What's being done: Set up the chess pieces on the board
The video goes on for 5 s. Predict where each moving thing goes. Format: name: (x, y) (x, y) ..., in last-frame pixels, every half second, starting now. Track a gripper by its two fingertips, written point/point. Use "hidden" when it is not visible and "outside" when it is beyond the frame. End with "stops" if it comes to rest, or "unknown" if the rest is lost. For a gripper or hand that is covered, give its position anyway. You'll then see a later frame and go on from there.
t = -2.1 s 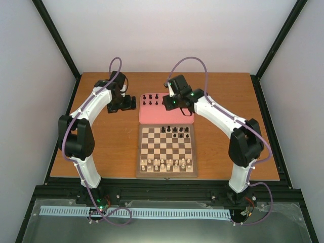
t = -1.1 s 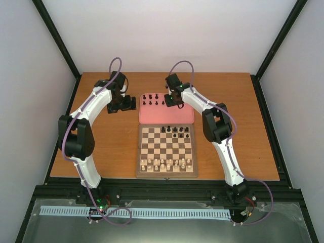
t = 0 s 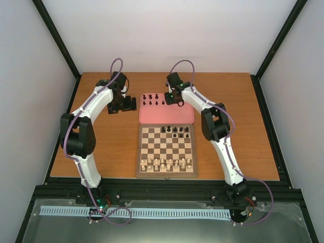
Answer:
robot's right gripper: (170, 101)/(170, 101) (170, 106)/(170, 106) (169, 132)/(169, 132) (167, 133)/(167, 133) (168, 133)/(168, 132) (167, 133)/(168, 132) (167, 134)/(169, 132) (166, 135)/(171, 133) (161, 112)/(167, 110) (160, 101)/(165, 99) (160, 98)/(164, 97)

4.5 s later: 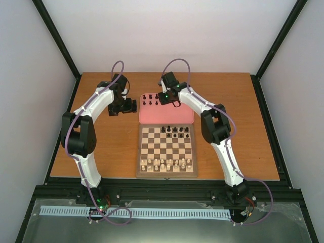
robot's right gripper: (160, 101)/(165, 99) (160, 98)/(164, 97) (161, 101)/(164, 100) (163, 101)/(163, 100) (159, 104)/(159, 103) (162, 134)/(162, 133) (160, 132)/(160, 132) (161, 133)/(161, 133) (161, 134)/(161, 133) (160, 135)/(162, 133) (158, 132)/(161, 130)

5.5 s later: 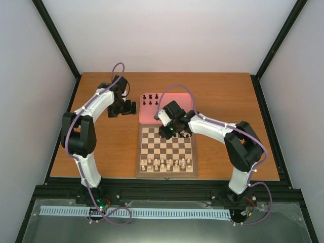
robot's right gripper: (160, 134)/(162, 132) (160, 137)/(160, 137) (162, 141)/(162, 141) (161, 141)/(161, 141) (161, 140)/(161, 140) (161, 139)/(161, 139) (161, 138)/(161, 138) (160, 137)/(160, 137) (157, 137)/(159, 135) (155, 107)/(161, 104) (156, 100)/(164, 97)

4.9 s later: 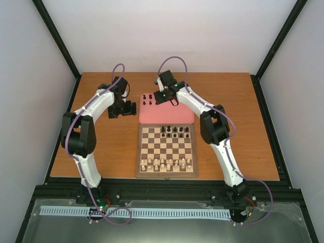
robot's right gripper: (156, 99)/(164, 96) (156, 99)/(163, 97) (155, 97)/(159, 96) (156, 96)/(157, 96) (159, 90)/(160, 90) (154, 116)/(155, 116) (156, 126)/(157, 126) (157, 129)/(157, 129) (156, 130)/(158, 129) (155, 130)/(158, 128) (150, 123)/(154, 120)

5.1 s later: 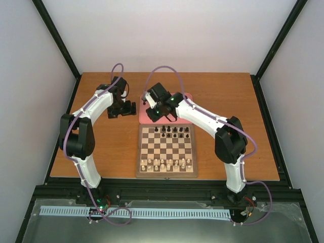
robot's left gripper: (118, 117)/(135, 115) (118, 117)/(135, 114) (118, 117)/(135, 115) (118, 117)/(135, 115) (118, 117)/(135, 115) (118, 117)/(135, 115) (115, 119)/(132, 117) (115, 123)/(132, 120) stops
robot's right gripper: (149, 116)/(154, 112) (158, 100)/(163, 98) (155, 103)/(161, 101) (154, 103)/(159, 101) (156, 102)/(157, 102) (160, 103)/(160, 103) (152, 119)/(152, 118) (153, 132)/(154, 131) (155, 135)/(156, 135) stops

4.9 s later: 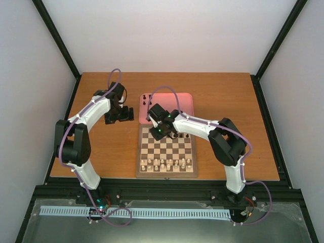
robot's right gripper: (156, 134)/(157, 134) (155, 135)/(158, 133) (151, 129)/(158, 124) (151, 96)/(160, 94) (148, 102)/(155, 100) (148, 103)/(154, 102) (150, 101)/(152, 101) (153, 102)/(153, 101) (144, 111)/(145, 111) (147, 132)/(147, 132) (148, 135)/(149, 134)

